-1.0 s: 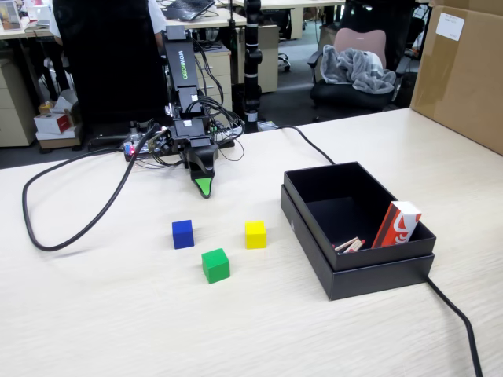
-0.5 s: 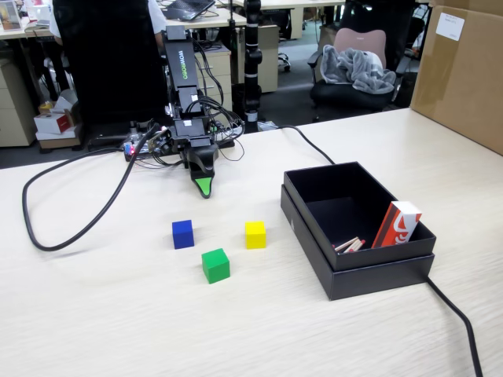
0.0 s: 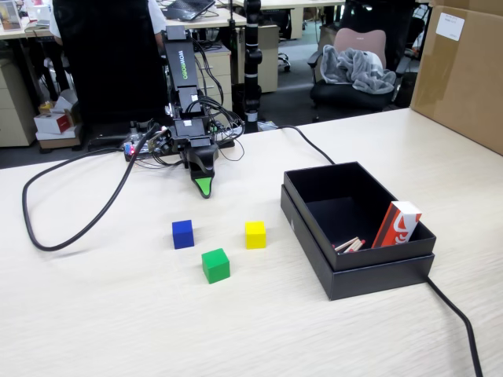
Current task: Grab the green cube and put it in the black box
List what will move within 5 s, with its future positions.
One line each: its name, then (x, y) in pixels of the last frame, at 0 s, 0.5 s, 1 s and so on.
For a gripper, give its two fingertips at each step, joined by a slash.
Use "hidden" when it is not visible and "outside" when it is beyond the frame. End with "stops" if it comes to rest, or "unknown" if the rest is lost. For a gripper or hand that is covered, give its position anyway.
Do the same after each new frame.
green cube: (215, 265) (215, 265) (215, 265) (215, 265) (215, 265) (215, 265) (215, 265) (215, 265) (251, 213) (317, 143) (328, 164)
black robot gripper: (207, 197)/(210, 176) (207, 197)/(210, 176) (207, 197)/(210, 176) (204, 205)/(211, 192) (201, 216)/(211, 213) (197, 226)/(212, 233) (206, 256)/(222, 266) (210, 268)/(222, 277) (247, 221)/(260, 222) (311, 153)/(334, 147) (321, 172)/(346, 166)

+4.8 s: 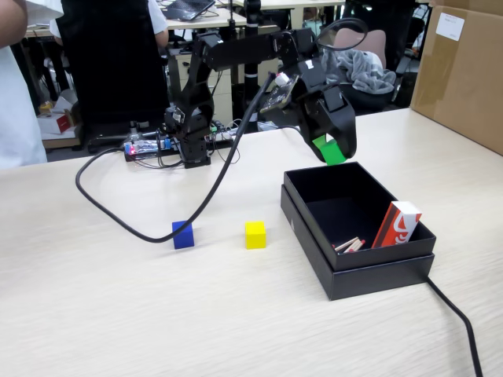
green cube: (333, 152) (321, 184) (318, 207) (322, 211) stops
black robot gripper: (325, 161)/(350, 156) (316, 188)/(340, 181) (313, 211)/(332, 214) (313, 203)/(343, 197) (282, 145)/(315, 132) (220, 161)/(232, 143) (211, 193)/(214, 180) (211, 196)/(214, 175) stops

